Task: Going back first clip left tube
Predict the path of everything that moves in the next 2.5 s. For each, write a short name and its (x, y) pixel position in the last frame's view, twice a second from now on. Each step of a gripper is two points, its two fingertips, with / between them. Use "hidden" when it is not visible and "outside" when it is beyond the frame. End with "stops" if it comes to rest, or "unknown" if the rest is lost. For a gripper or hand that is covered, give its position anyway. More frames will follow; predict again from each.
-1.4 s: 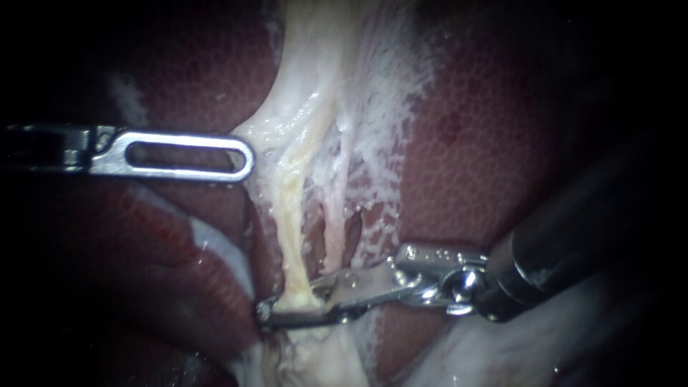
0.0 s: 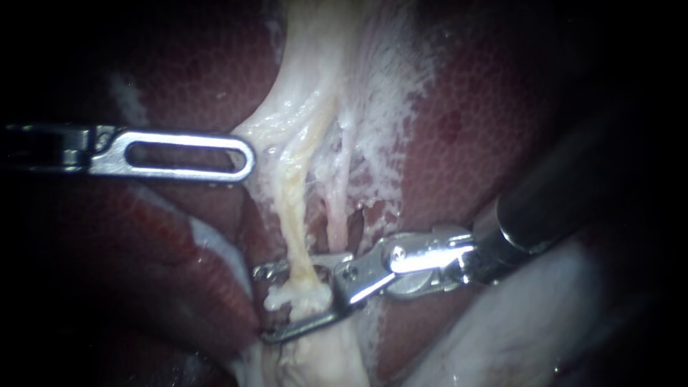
left gripper: (254, 160)/(248, 163) (254, 160)/(248, 163) (253, 159)/(247, 163) (254, 161)/(248, 164) (255, 162)/(250, 165) (277, 175)/(271, 177)
right gripper: (255, 273)/(264, 338) (289, 259)/(295, 328) (370, 223)/(377, 296) (418, 195)/(427, 272) (424, 193)/(433, 272) (424, 192)/(433, 271)

